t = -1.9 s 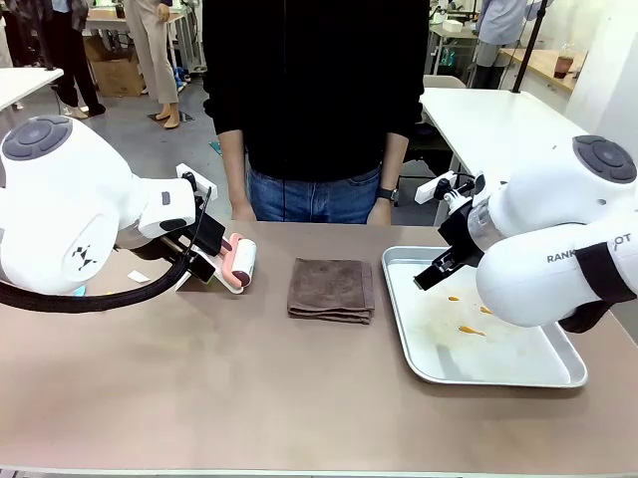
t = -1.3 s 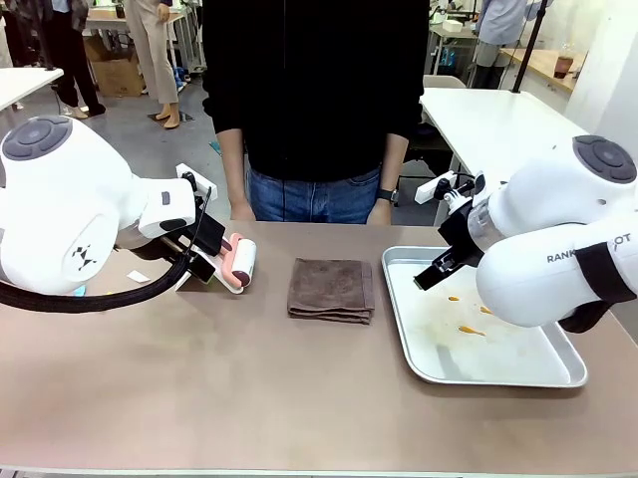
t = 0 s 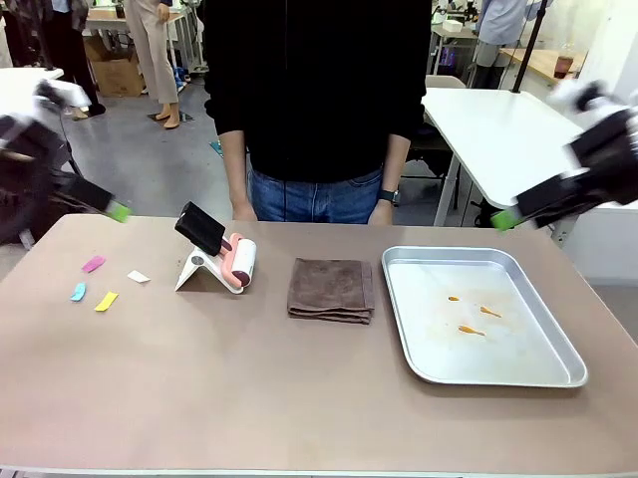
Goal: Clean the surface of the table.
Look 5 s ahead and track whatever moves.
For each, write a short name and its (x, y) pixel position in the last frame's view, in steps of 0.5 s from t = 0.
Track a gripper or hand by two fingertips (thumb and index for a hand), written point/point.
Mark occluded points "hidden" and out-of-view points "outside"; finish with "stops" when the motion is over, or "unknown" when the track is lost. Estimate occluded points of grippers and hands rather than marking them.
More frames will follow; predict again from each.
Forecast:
robot's left gripper: (131, 221)/(98, 208) outside outside (46, 159)/(40, 186) (86, 156)/(70, 175) (150, 180)/(127, 184) (178, 215)/(155, 206) (187, 221)/(164, 212) (183, 216)/(158, 216) (190, 219)/(162, 227) (196, 222)/(167, 235)
robot's right gripper: (527, 224)/(492, 225) outside outside outside outside (496, 233)/(462, 226) (397, 256)/(366, 260) (390, 254)/(359, 257) (385, 255)/(353, 252) (369, 268)/(336, 257) (360, 278)/(325, 270)

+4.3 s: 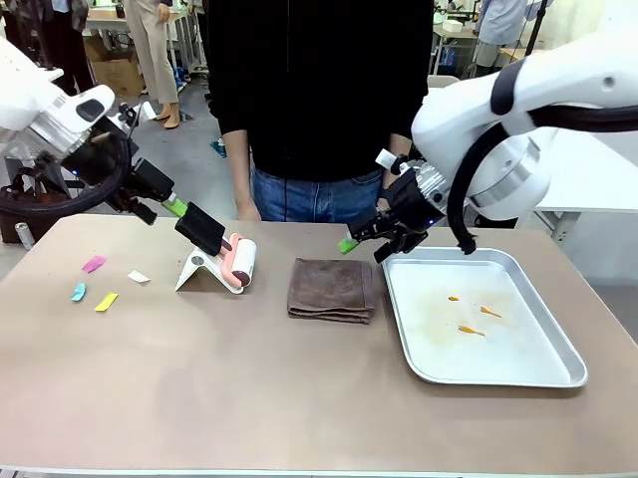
hand on the left: (260, 225)/(252, 235) (264, 225)/(256, 235) (275, 225)/(267, 235) (284, 224)/(276, 234) (283, 221)/(275, 232) (266, 221)/(258, 232) (253, 224)/(245, 234) (253, 225)/(245, 235) (259, 225)/(251, 234) (266, 224)/(258, 234) (269, 224)/(261, 234)
robot's left gripper: (183, 215)/(157, 221) (194, 220)/(165, 231) (205, 216)/(177, 233) (213, 215)/(188, 237) (213, 213)/(187, 234) (213, 213)/(187, 234) (213, 213)/(187, 234) (213, 213)/(187, 234) (213, 214)/(187, 235) (211, 229)/(204, 235) (206, 230)/(203, 232)
robot's right gripper: (375, 259)/(343, 249) (361, 277)/(327, 267) (362, 278)/(327, 271) (365, 268)/(328, 262) (365, 274)/(327, 266) (380, 280)/(337, 276) (374, 280)/(333, 277) (373, 289)/(332, 286) (373, 289)/(332, 286) (353, 291)/(348, 291) (354, 287)/(340, 286)

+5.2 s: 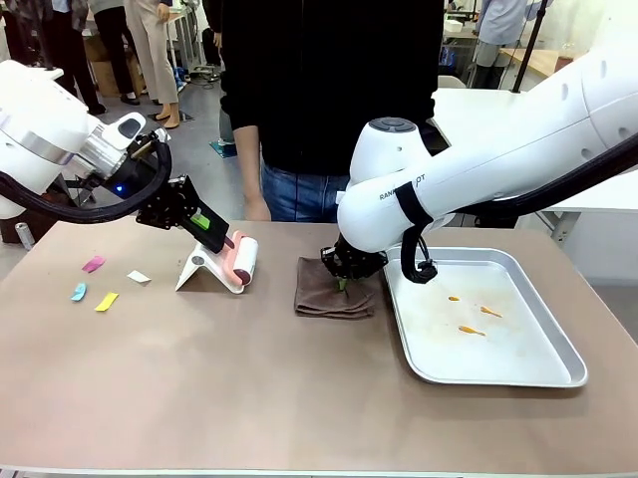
pink lint roller with black handle: (221, 243) (223, 236) (222, 213) (190, 189) (118, 195) (46, 201) (7, 202) stops
folded brown towel: (335, 288) (336, 286) (333, 264) (368, 234) (464, 239) (560, 244) (616, 247) stops
hand on the left: (270, 224)/(262, 234) (269, 224)/(261, 234) (268, 224)/(260, 234) (267, 224)/(260, 234) (268, 225)/(261, 234) (269, 225)/(261, 235) (268, 225)/(261, 235) (268, 225)/(260, 235) (268, 221)/(259, 232) (192, 180)/(170, 197) (175, 189)/(143, 211)
robot's left gripper: (208, 228)/(201, 232) (210, 226)/(203, 230) (209, 200)/(203, 205) (170, 162)/(166, 169) (24, 136)/(27, 147) outside outside stops
robot's right gripper: (348, 287)/(342, 287) (347, 287)/(343, 287) (348, 257)/(344, 256) (351, 186)/(349, 182) (528, 234)/(529, 229) outside outside stops

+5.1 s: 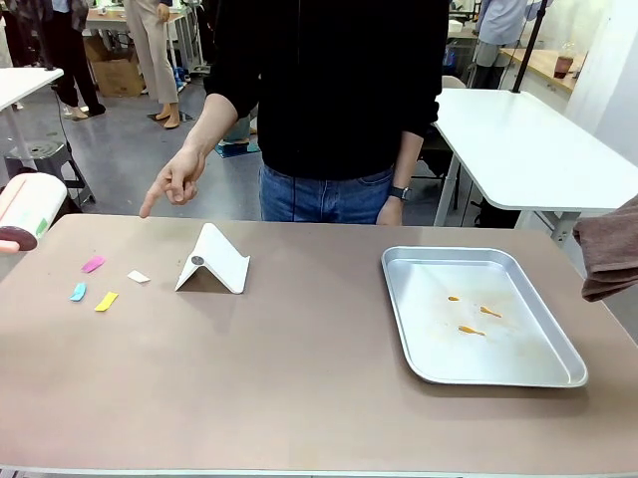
pink lint roller with black handle: (5, 204) (6, 207) (1, 229) (4, 248) (6, 268) (32, 269) (54, 268) (72, 266) (90, 266) (108, 265) (50, 229)
blue paper scrap: (79, 292) (79, 292) (79, 292) (79, 292) (79, 292) (79, 292) hidden hidden hidden (162, 276) (103, 233)
yellow paper scrap: (107, 301) (107, 301) (107, 301) (107, 301) (107, 301) (107, 301) (107, 301) (112, 297) (121, 290) (131, 284) (66, 247)
hand on the left: (175, 194)/(142, 217) (175, 194)/(142, 217) (176, 195)/(144, 218) (174, 197)/(143, 220) (172, 198)/(142, 221) (185, 201)/(172, 222) (220, 217)/(212, 230) (236, 224)/(229, 234) (237, 224)/(229, 234) (237, 224)/(229, 234) (264, 225)/(255, 235)
hand on the right: (377, 227)/(384, 237) (377, 227)/(384, 237) (377, 227)/(384, 237) (375, 226)/(382, 236) (373, 225)/(380, 235) (369, 225)/(376, 235) (354, 224)/(361, 234) (349, 224)/(356, 233) (351, 224)/(358, 234) (354, 225)/(361, 235) (371, 226)/(378, 236)
robot's left gripper: outside outside outside outside outside outside (21, 255)/(15, 262) (44, 258)/(39, 265) (88, 259)/(83, 265) (84, 257)/(79, 263) (7, 221)/(4, 228)

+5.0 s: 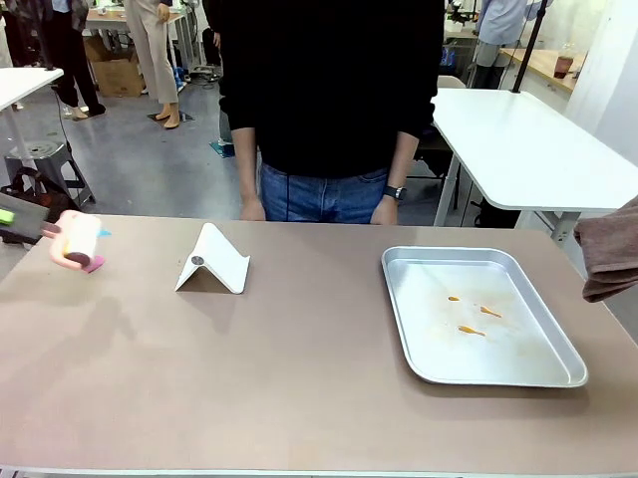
pink lint roller with black handle: (50, 229) (25, 235) (34, 245) (61, 242) (78, 240) (75, 229) (44, 202) (18, 218) (8, 232) (5, 233) (3, 235)
pink paper scrap: (94, 264) (94, 264) (94, 264) hidden hidden (63, 276) stops
blue paper scrap: (103, 233) (77, 237) (86, 252) hidden hidden hidden hidden hidden hidden hidden hidden
yellow paper scrap: (66, 247) (43, 251) (54, 260) (98, 272) (110, 276) (101, 268) (74, 245) (48, 262) (34, 276) (25, 275) (17, 274)
hand on the left: (264, 225)/(255, 235) (287, 224)/(278, 234) (282, 225)/(273, 235) (276, 226)/(268, 236) stops
hand on the right: (371, 226)/(378, 236) (393, 229)/(399, 239) (387, 230)/(393, 240) (381, 230)/(387, 240) (381, 230)/(387, 240) stops
robot's left gripper: (7, 221)/(4, 228) outside (2, 238)/outside (31, 234)/(26, 240) (59, 232)/(54, 237) (59, 220)/(54, 226) (9, 184)/(6, 192) outside outside outside outside

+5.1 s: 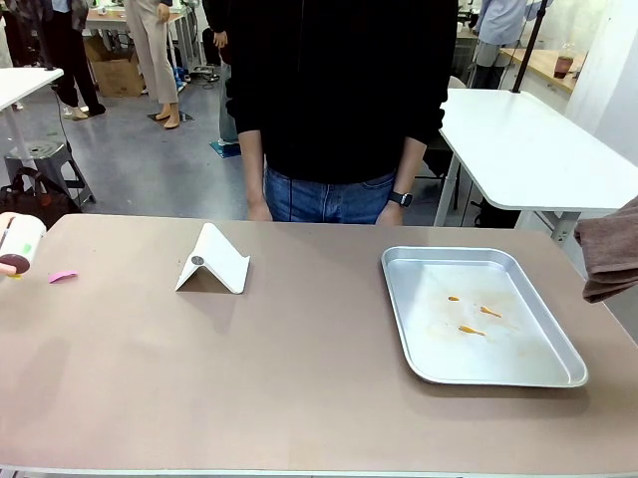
pink lint roller with black handle: (2, 235) (3, 242) (9, 265) (22, 271) (51, 268) (69, 266) (91, 265) (101, 249) (78, 235) (38, 233) (3, 237)
pink paper scrap: (63, 276) (63, 276) (63, 276) (68, 274) (91, 261) (110, 257) hidden (152, 245) (136, 237) (98, 225) (56, 220)
blue paper scrap: hidden hidden hidden (46, 270) (94, 275) (120, 277) (129, 271) (132, 252) (111, 235) (90, 227) hidden
yellow paper scrap: (15, 274) (19, 277) (30, 298) (39, 304) (89, 298) (112, 299) hidden hidden hidden hidden hidden
robot's left gripper: outside outside outside outside (18, 261)/(12, 268) (40, 258)/(34, 266) (67, 258)/(62, 265) (77, 251)/(72, 258) (36, 209)/(33, 218) outside outside

